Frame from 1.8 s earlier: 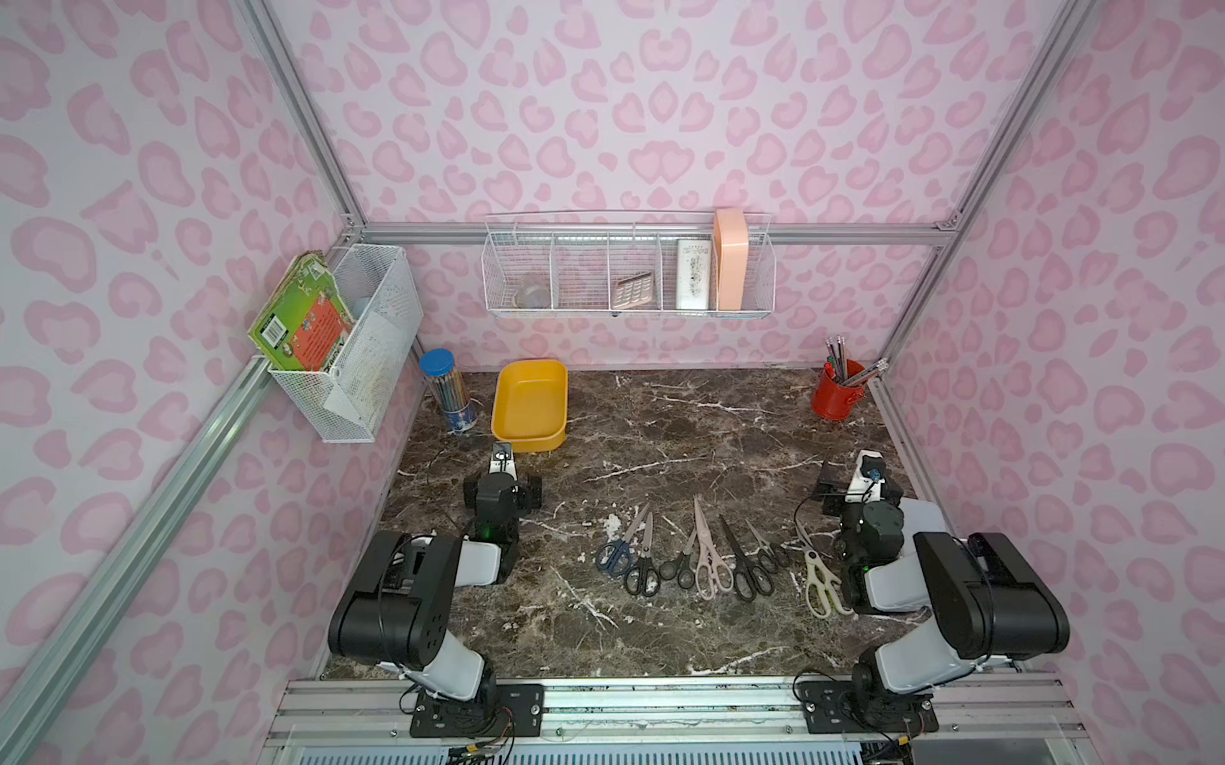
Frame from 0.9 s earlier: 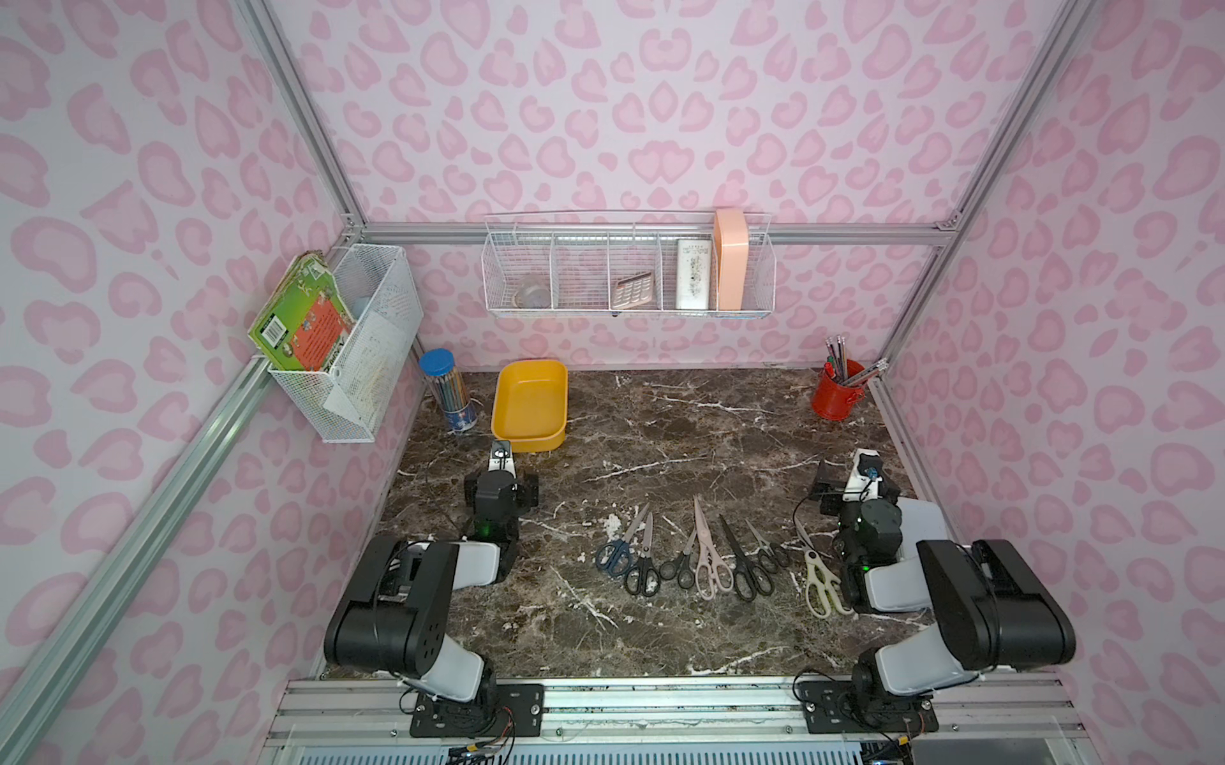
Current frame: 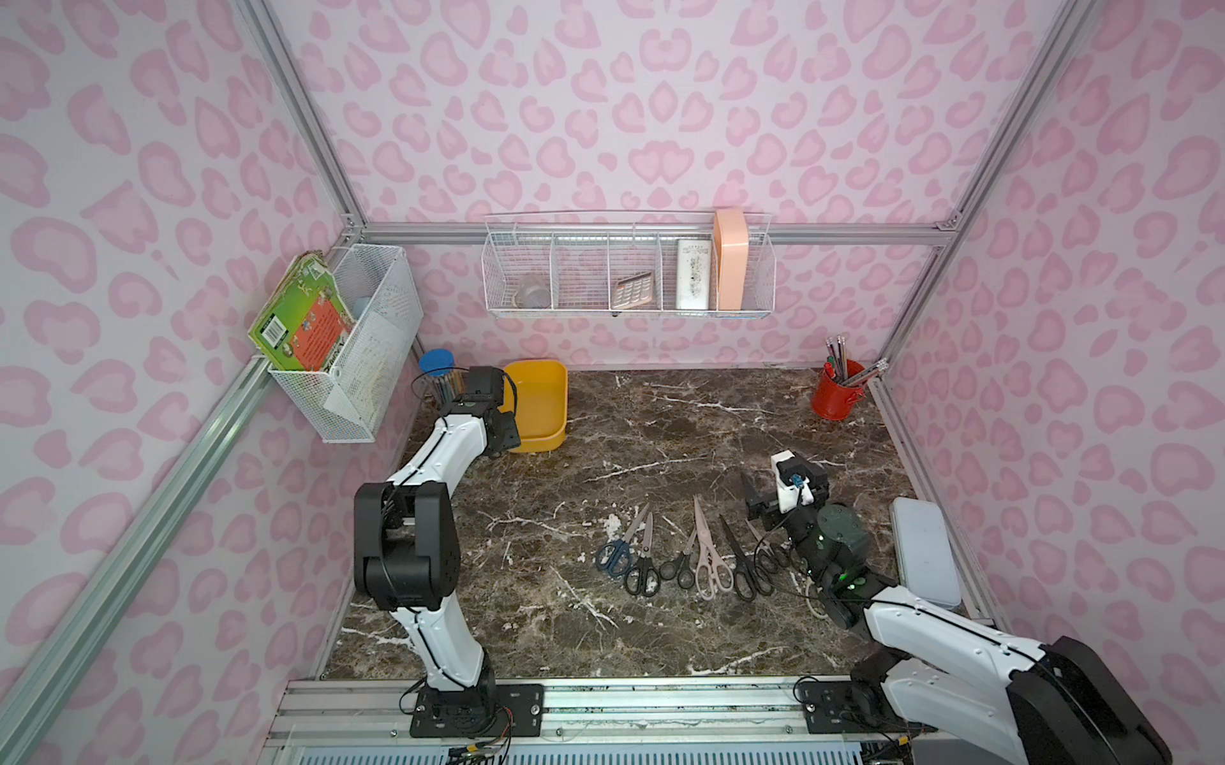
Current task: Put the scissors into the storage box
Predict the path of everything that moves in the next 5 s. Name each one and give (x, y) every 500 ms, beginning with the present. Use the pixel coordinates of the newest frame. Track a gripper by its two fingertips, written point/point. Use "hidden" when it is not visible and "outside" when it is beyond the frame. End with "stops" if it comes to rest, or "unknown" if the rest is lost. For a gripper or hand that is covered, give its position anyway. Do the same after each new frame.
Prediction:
yellow storage box: (530, 404) (530, 404) (544, 416) (549, 463) (538, 511) (530, 526) stops
left gripper: (490, 449)/(515, 442) (496, 436)/(509, 432) (500, 439)/(512, 435) (502, 487)/(513, 483) (495, 545)/(508, 542) (489, 570)/(506, 566) (518, 552)/(540, 548) (566, 538)/(594, 535) (609, 563)/(639, 564) (606, 563)/(631, 568) (608, 562)/(624, 566)
right gripper: (741, 470)/(806, 465) (723, 478)/(787, 465) (721, 477)/(785, 465) (713, 485)/(776, 470) (695, 497)/(757, 477) (679, 501)/(742, 478) (679, 507)/(743, 482) (689, 526)/(749, 499) (710, 564)/(750, 539) (706, 569)/(742, 539) (704, 570)/(738, 537)

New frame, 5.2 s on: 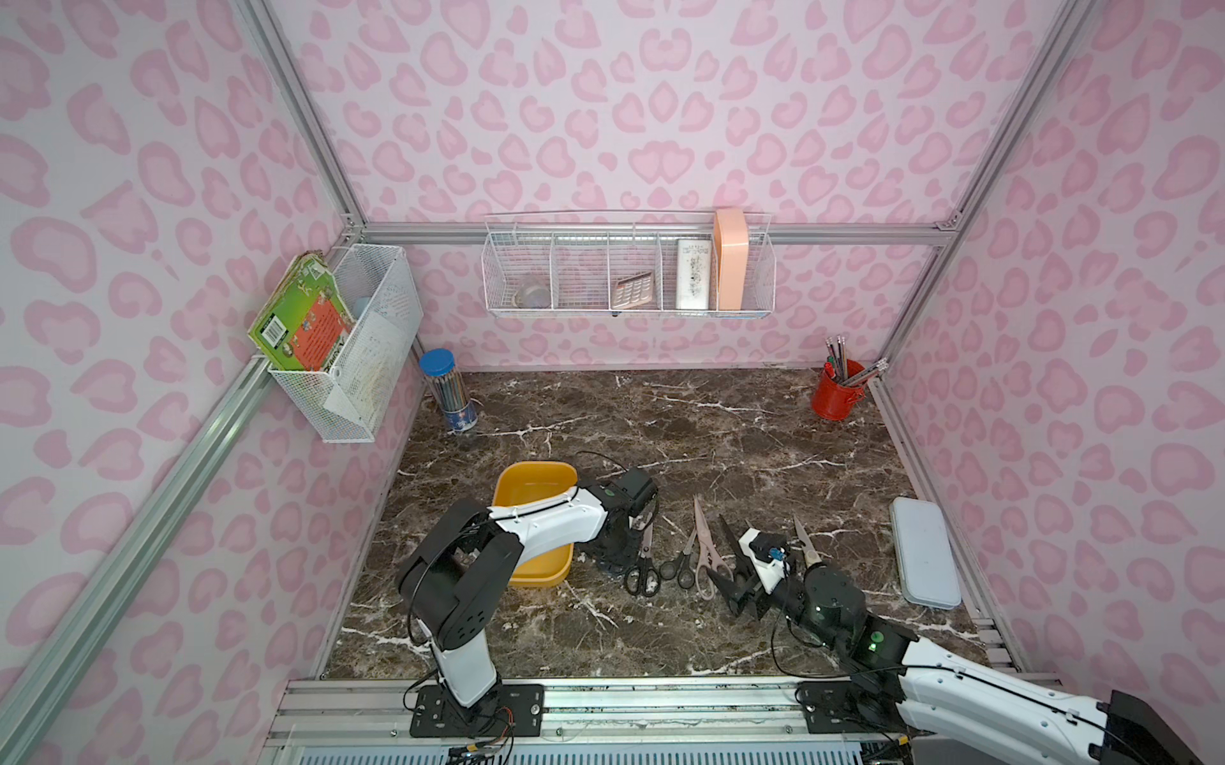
yellow storage box: (534, 522) (534, 522) (534, 522) (534, 522) (557, 522) stops
blue-handled scissors: (618, 547) (618, 543) (540, 501) (544, 532) (578, 530) stops
black-handled scissors: (643, 562) (643, 562) (643, 562) (643, 562) (643, 562) (643, 562) (643, 562) (643, 562) (643, 562) (643, 562) (618, 551)
left gripper: (611, 562)/(622, 564) (611, 557)/(622, 558) (532, 520)/(544, 520) (534, 545)/(545, 545) (569, 547)/(580, 549) (569, 545)/(585, 547) (562, 533)/(592, 533) (610, 556)/(644, 557) (627, 570)/(658, 572) (634, 573)/(651, 575) (610, 563)/(624, 565)

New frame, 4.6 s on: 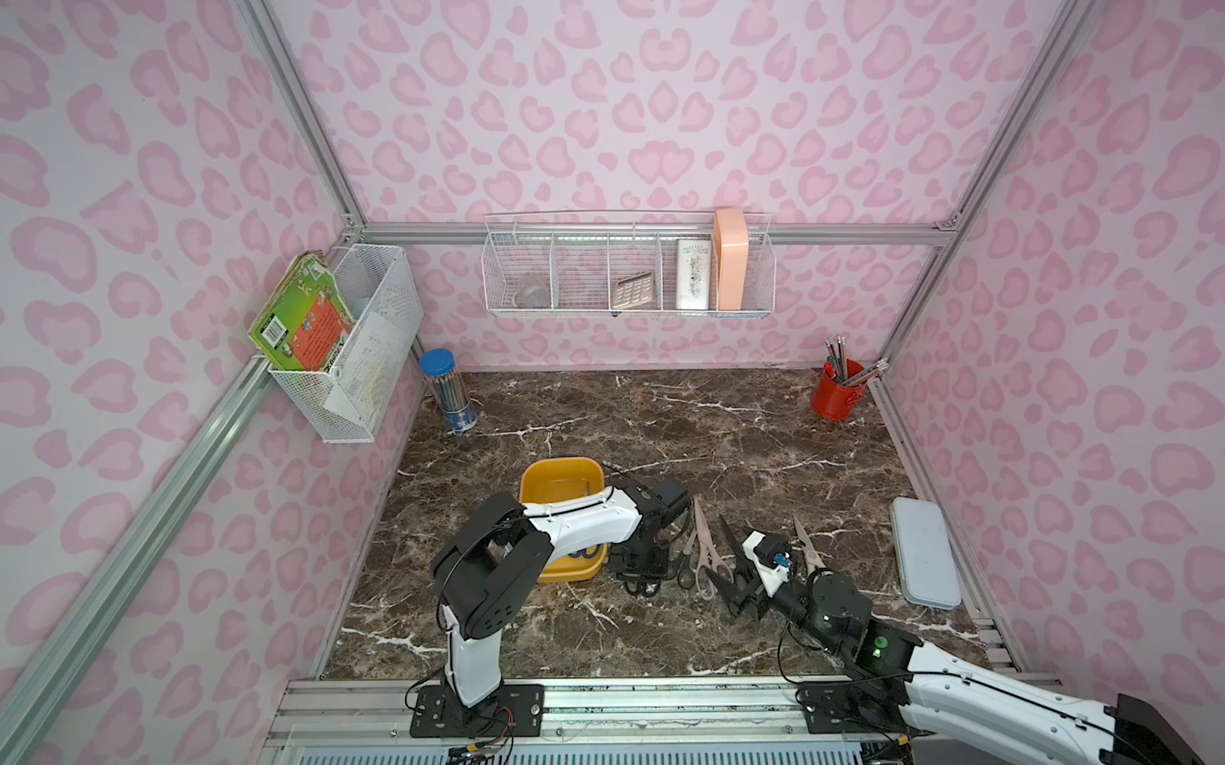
black-handled scissors: (643, 562) (612, 549) (580, 535) (556, 525) stops
small black scissors: (681, 562) (681, 562) (681, 562) (681, 562) (681, 562) (681, 562) (681, 562) (681, 562) (679, 561) (667, 544) (634, 514)
left gripper: (636, 574)/(649, 576) (604, 561)/(617, 562) (573, 548)/(586, 548) (546, 537)/(563, 537) (551, 534)/(580, 534) (600, 527)/(633, 529) (664, 560)/(699, 566) (662, 564)/(691, 570) (666, 564)/(684, 569) (658, 551)/(671, 554) (628, 525)/(641, 527)
right gripper: (704, 568)/(743, 535) (698, 574)/(735, 541) (692, 580)/(728, 546) (689, 585)/(724, 550) (696, 582)/(733, 546) (705, 572)/(749, 540) (729, 551)/(781, 522) stops

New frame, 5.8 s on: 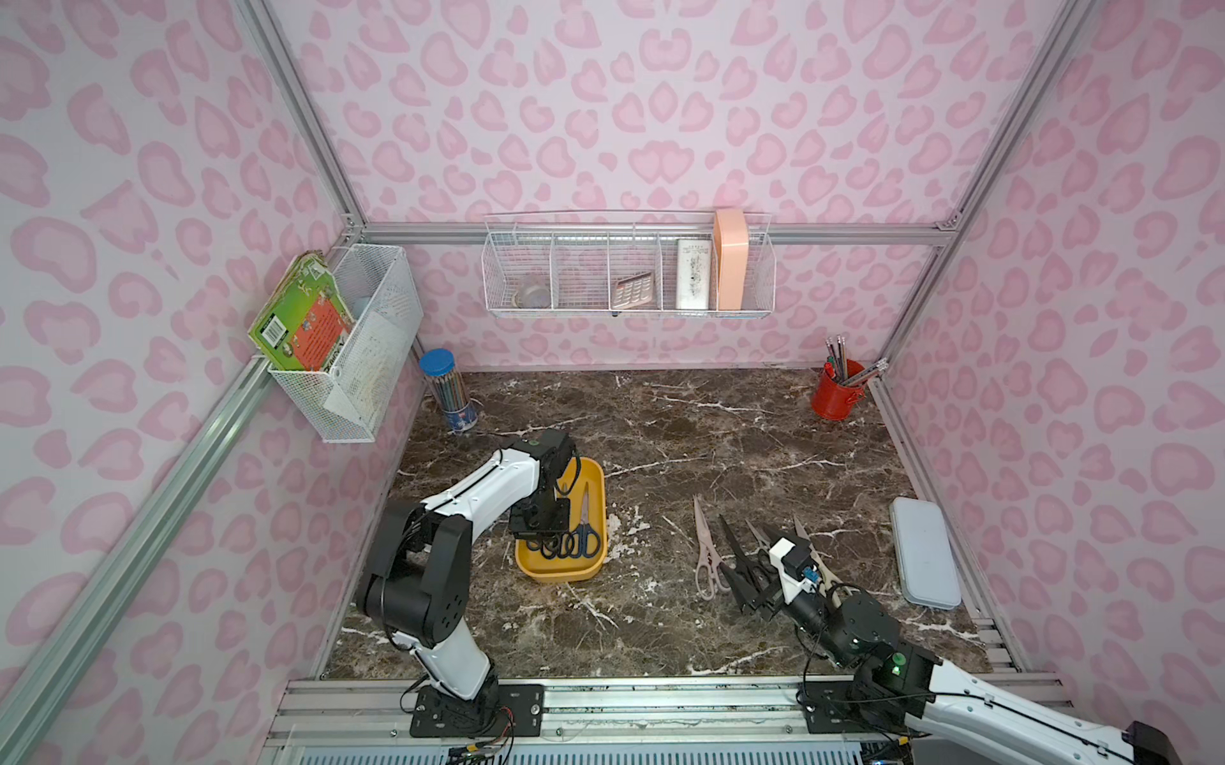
yellow storage box: (563, 518) (563, 518) (563, 518) (563, 518) (563, 518) (563, 516) (574, 514) (580, 514) (586, 514) stops
blue-handled scissors: (584, 526) (584, 526) (584, 526) (584, 526) (584, 526) (585, 524) (597, 524) (603, 524) (609, 525) stops
black-handled scissors: (559, 528) (559, 528) (559, 528) (559, 528) (559, 528) (559, 526) (569, 524) (575, 523) (582, 522) stops
small black scissors: (542, 530) (542, 530) (542, 530) (542, 530) (542, 530) (542, 527) (551, 526) (558, 525) (565, 524) stops
pink scissors: (708, 553) (708, 553) (708, 553) (708, 553) (708, 553) (708, 553) (708, 553) (710, 550) (678, 514) (623, 488) (587, 506)
left gripper: (532, 535)/(547, 535) (519, 518)/(551, 518) (500, 551)/(528, 547) (505, 551)/(532, 546) (508, 547)/(533, 543) (514, 544)/(530, 541) (528, 541)/(540, 539) (534, 539)/(545, 537) (540, 536)/(551, 535) (544, 535)/(556, 534) (535, 541)/(552, 535)
right gripper: (720, 562)/(764, 530) (720, 560)/(758, 530) (720, 495)/(739, 524) (710, 532)/(728, 560) (706, 553)/(726, 577) (709, 559)/(729, 579) (712, 564)/(727, 578) (713, 564)/(726, 576) (688, 535)/(700, 547) (639, 509)/(650, 522) (602, 522)/(612, 533)

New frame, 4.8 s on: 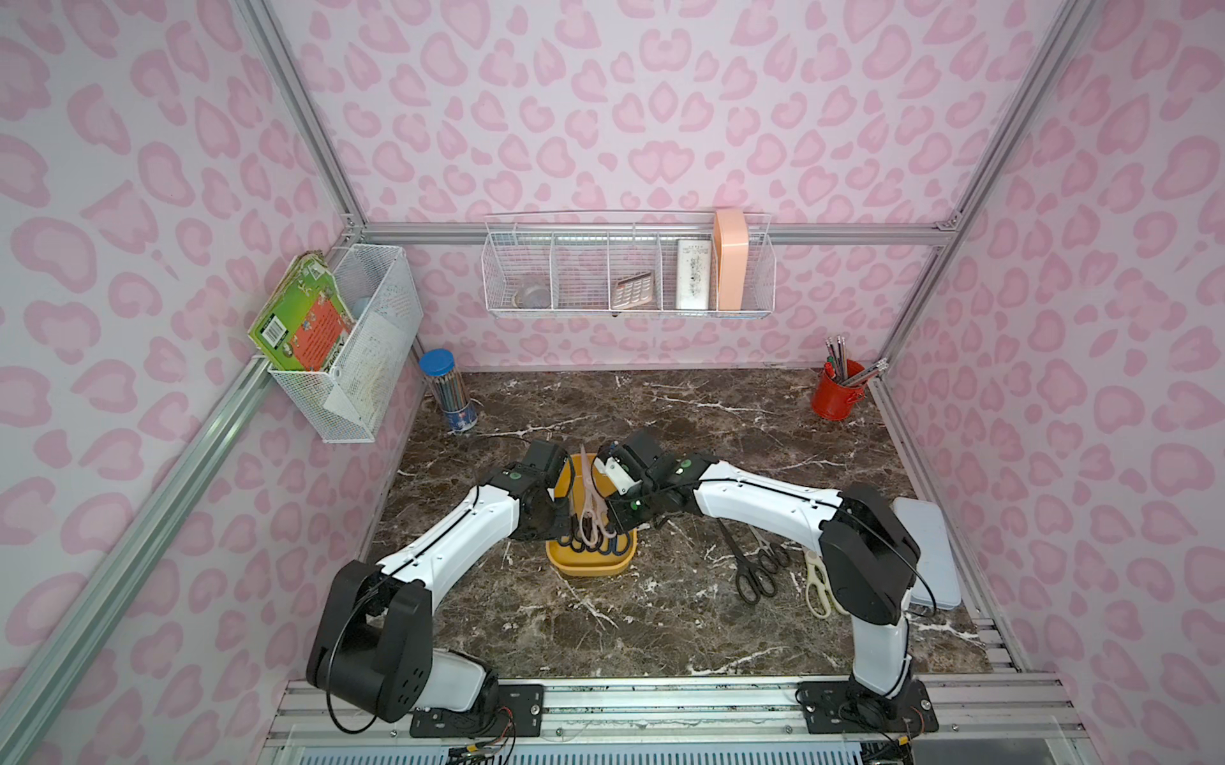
large all-black scissors: (745, 564) (745, 564) (745, 564) (745, 564) (745, 564) (744, 563) (731, 551) (673, 513) (619, 515) (599, 519) (601, 520)
left gripper: (545, 535)/(557, 534) (519, 549)/(545, 537) (518, 550)/(545, 538) (592, 546)/(621, 522) (634, 566)/(664, 541) (658, 588)/(689, 565) (648, 585)/(680, 562) (596, 562)/(624, 533) (549, 569)/(575, 551) (535, 563)/(560, 552) (542, 547)/(564, 541)
right gripper: (605, 516)/(614, 528) (597, 530)/(609, 541) (581, 512)/(597, 530) (694, 530)/(713, 549) (730, 554)/(747, 574) (737, 572)/(751, 591) (726, 565)/(736, 576) (672, 529)/(682, 541) (614, 527)/(627, 543) (610, 506)/(624, 528) (703, 506)/(718, 530)

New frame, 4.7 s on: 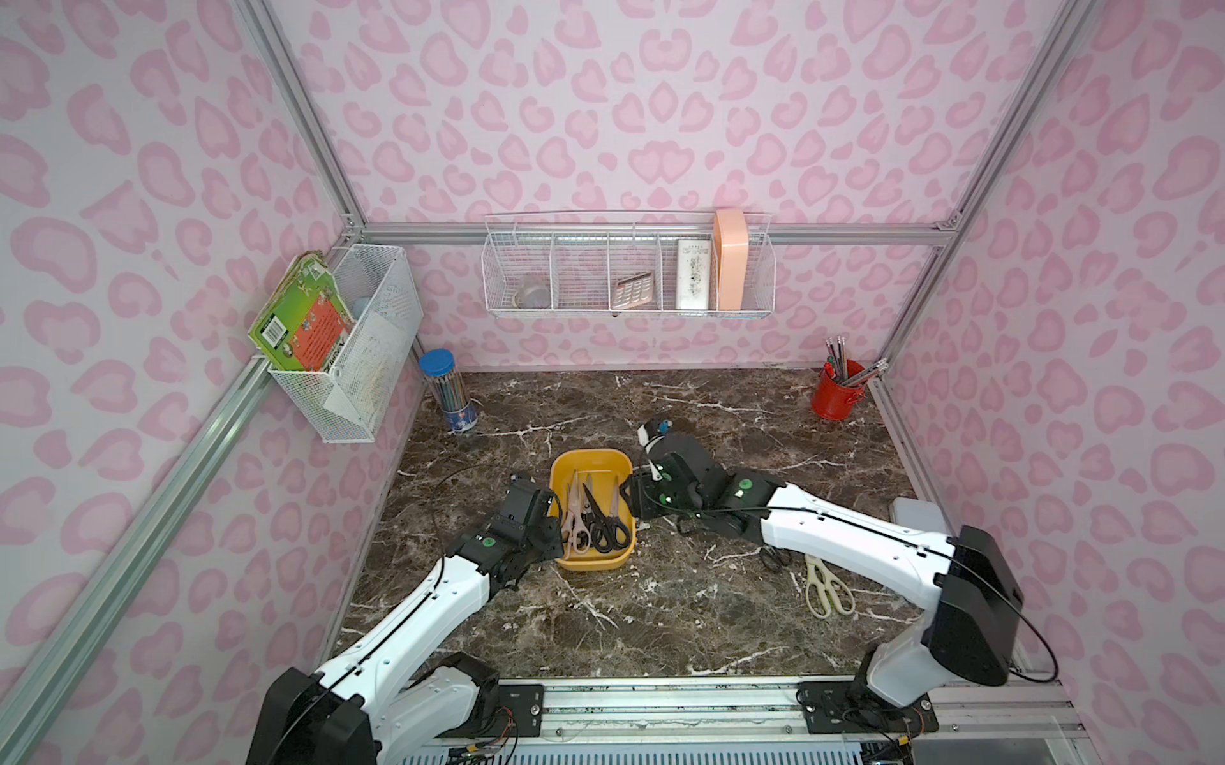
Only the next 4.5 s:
yellow storage box: (591, 509) (591, 509) (597, 505) (612, 514) stops
blue-handled scissors: (612, 520) (612, 520) (618, 514) (634, 524) stops
black-handled scissors: (586, 518) (586, 518) (591, 514) (607, 524) stops
small black scissors: (570, 518) (570, 518) (576, 514) (590, 524) stops
large all-black scissors: (601, 520) (601, 520) (607, 514) (623, 522) stops
small black scissors: (769, 551) (769, 551) (769, 551) (769, 551) (768, 548) (760, 544) (734, 530) (714, 520) stops
left gripper: (538, 557)/(563, 547) (545, 541)/(565, 537) (553, 536)/(567, 534) (569, 543)/(581, 542) (575, 542)/(587, 540) (573, 541)/(591, 538) (557, 548)/(579, 541) (549, 551)/(572, 544) stops
right gripper: (622, 493)/(637, 518) (758, 514)/(771, 537) (768, 543)/(783, 562) (764, 553)/(776, 567) (759, 552)/(768, 562) (750, 549)/(758, 559) (731, 536)/(738, 546) (708, 521)/(715, 531) (698, 517)/(707, 527) (697, 511)/(710, 524)

